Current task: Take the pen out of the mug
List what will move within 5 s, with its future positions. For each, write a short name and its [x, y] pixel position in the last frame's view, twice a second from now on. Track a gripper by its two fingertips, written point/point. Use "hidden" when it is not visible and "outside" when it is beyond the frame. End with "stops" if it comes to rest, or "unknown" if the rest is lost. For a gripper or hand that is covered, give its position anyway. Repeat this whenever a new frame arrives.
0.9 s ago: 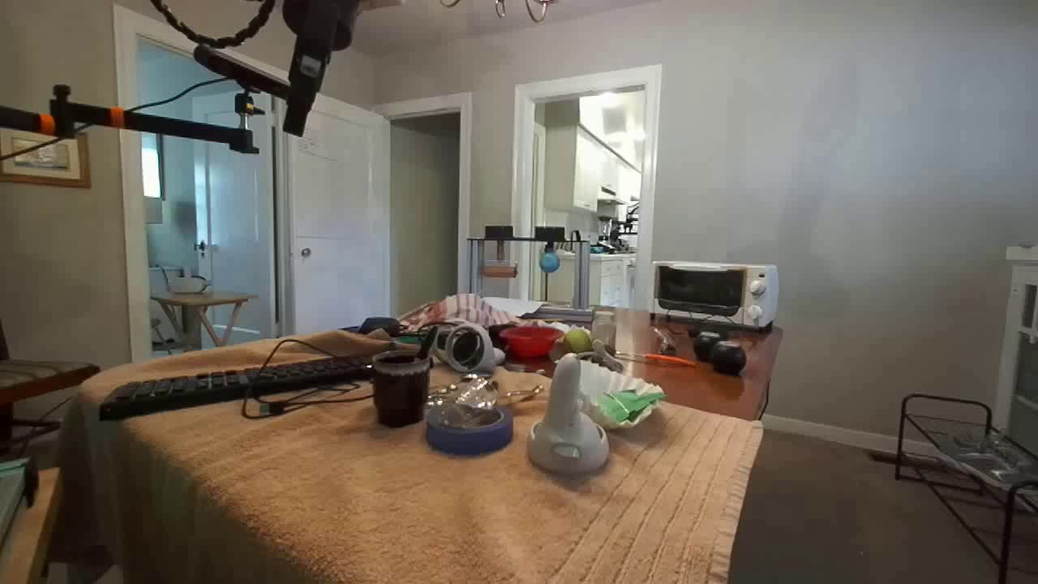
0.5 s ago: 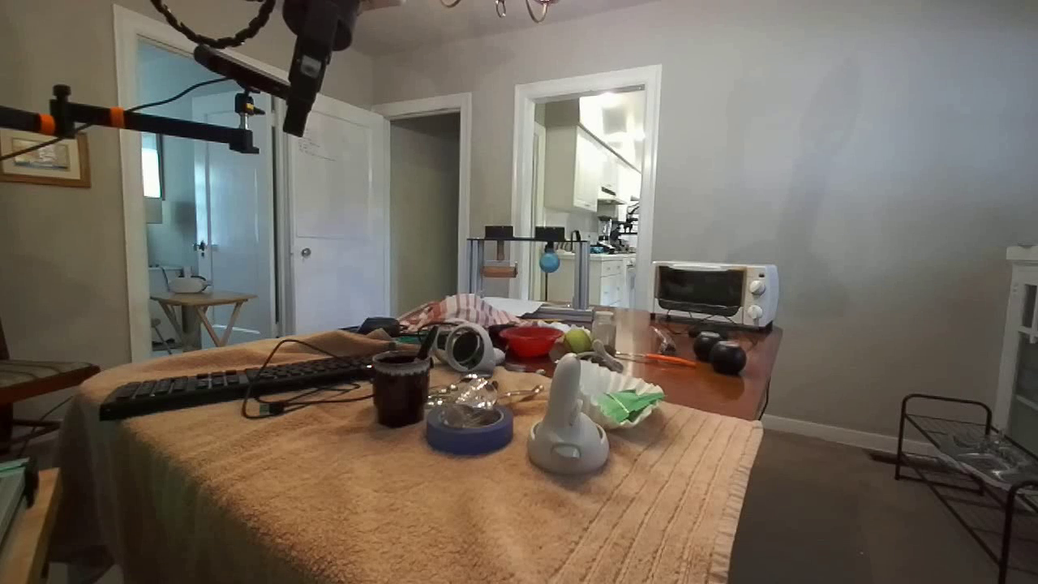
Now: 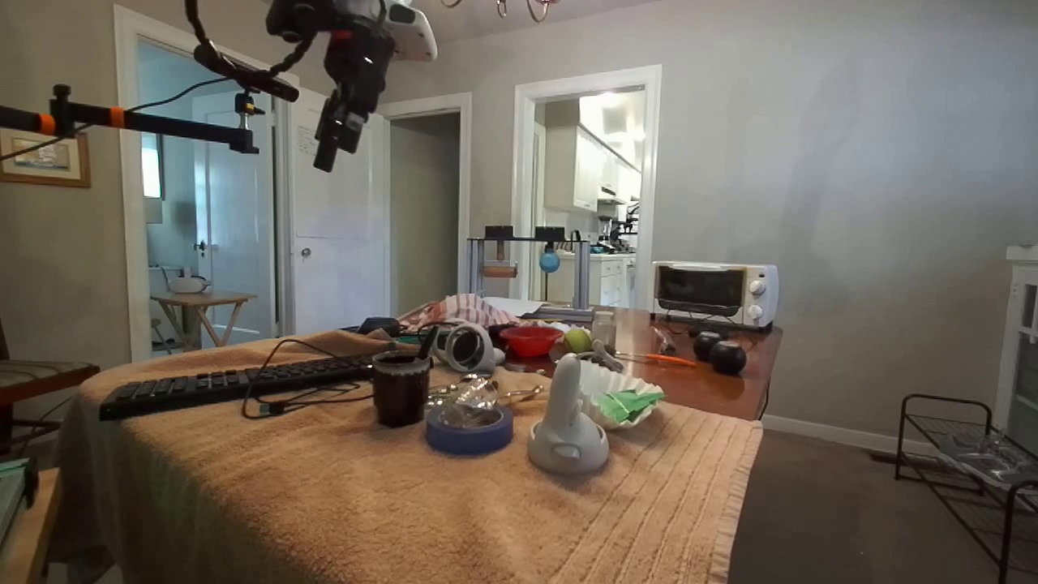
black and gray pen: [412, 368] [412, 368] [412, 368] [412, 368] [412, 368] [412, 368] [412, 368] [413, 366] [415, 339] [426, 307] [454, 316]
gripper: [347, 149]/[324, 168] [412, 227]/[387, 230] [440, 277]/[413, 276] [442, 285]/[414, 283] [451, 301]/[416, 296] [444, 327]/[416, 321] [436, 341]/[421, 337] [436, 338]/[428, 336] [439, 312]/[433, 311] [454, 256]/[449, 255] [483, 271]/[481, 269]

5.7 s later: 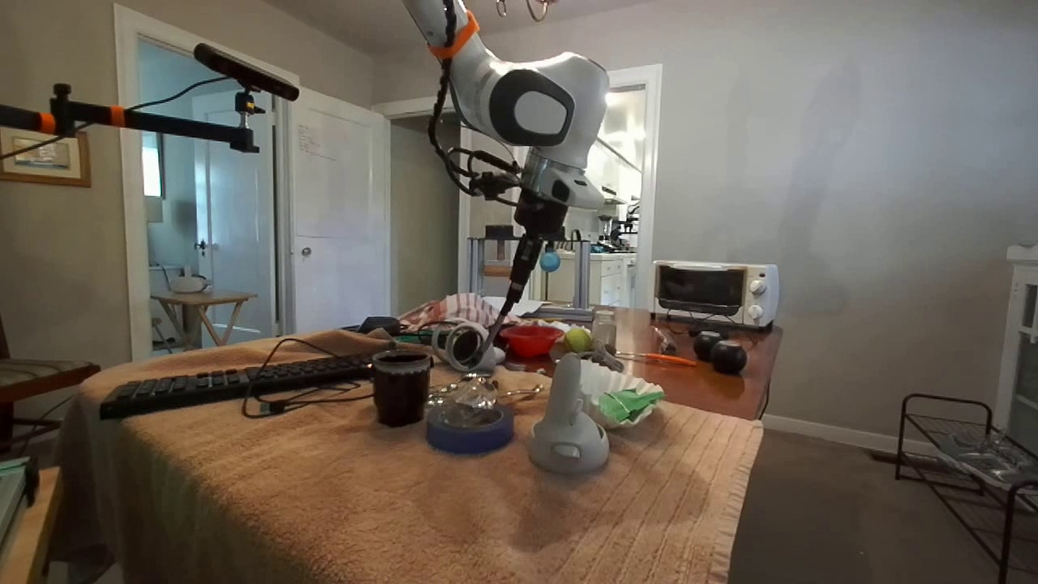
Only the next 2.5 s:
black and gray pen: [495, 331] [512, 340] [526, 363] [530, 386] stops
gripper: [512, 302]/[513, 299] [521, 319]/[523, 315] [539, 335]/[541, 332] [548, 341]/[553, 331] [549, 271]/[538, 268] [529, 230]/[499, 235]

